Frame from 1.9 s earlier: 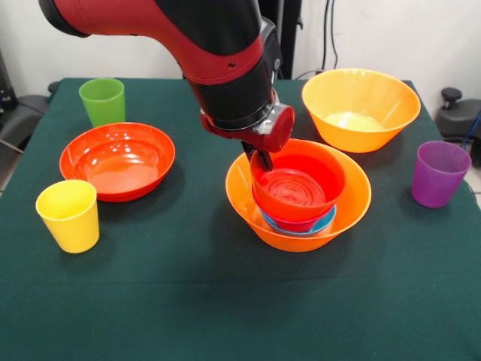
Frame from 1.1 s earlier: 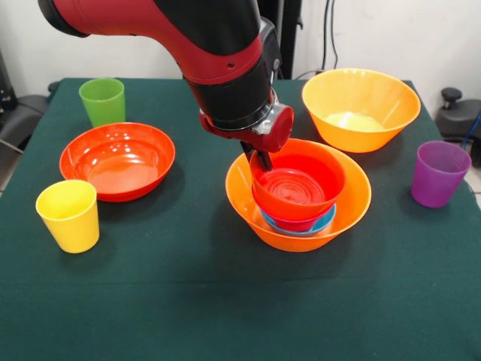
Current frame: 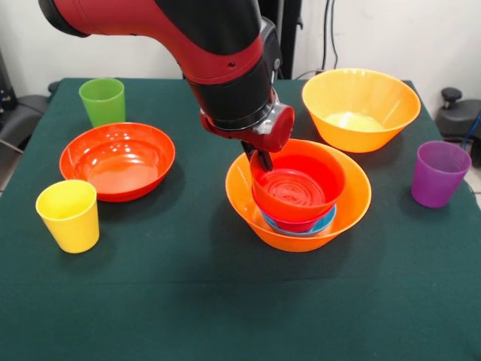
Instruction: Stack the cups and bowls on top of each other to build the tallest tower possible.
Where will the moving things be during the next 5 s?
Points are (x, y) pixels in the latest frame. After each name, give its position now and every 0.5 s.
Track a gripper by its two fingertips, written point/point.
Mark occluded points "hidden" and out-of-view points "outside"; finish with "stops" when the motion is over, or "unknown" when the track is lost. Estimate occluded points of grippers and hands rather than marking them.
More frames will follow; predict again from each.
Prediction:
small red-orange bowl: (298, 181) (298, 181) (298, 181) (298, 181) (298, 180) (297, 178) (297, 178) (296, 174) (291, 152) (277, 144) (273, 143)
pink bowl: (295, 191) (296, 191) (296, 191) (296, 191) (296, 190) (295, 189) (295, 189) (294, 185) (290, 169) (277, 162) (274, 161)
pink cup: (295, 208) (296, 208) (296, 208) (296, 208) (296, 208) (295, 207) (295, 207) (294, 206) (292, 200) (285, 197) (284, 196)
gripper: (262, 170)/(262, 170) (263, 170)/(263, 170) (263, 170)/(263, 170) (263, 170)/(263, 170) (263, 170)/(263, 170) (263, 167)/(263, 167) (263, 167)/(263, 167) (263, 166)/(263, 166) (258, 158)/(258, 158) (245, 148)/(245, 148) (239, 147)/(239, 147)

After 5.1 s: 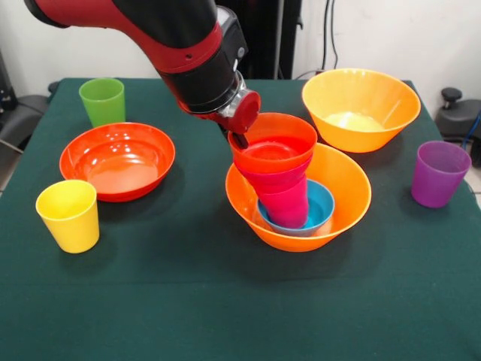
small red-orange bowl: (273, 143) (282, 145) (294, 150) (298, 151) stops
pink bowl: (274, 161) (283, 163) (294, 168) (298, 170) stops
pink cup: (283, 196) (288, 199) (294, 201) stops
gripper: (239, 147)/(239, 147) (247, 150)/(247, 150) (262, 156)/(262, 156) (264, 155)/(264, 155) (264, 155)/(264, 155) (277, 159)/(253, 152) (277, 159)/(253, 151) (277, 158)/(253, 151) (280, 143)/(256, 136) (284, 116)/(260, 110) (277, 107)/(250, 100)

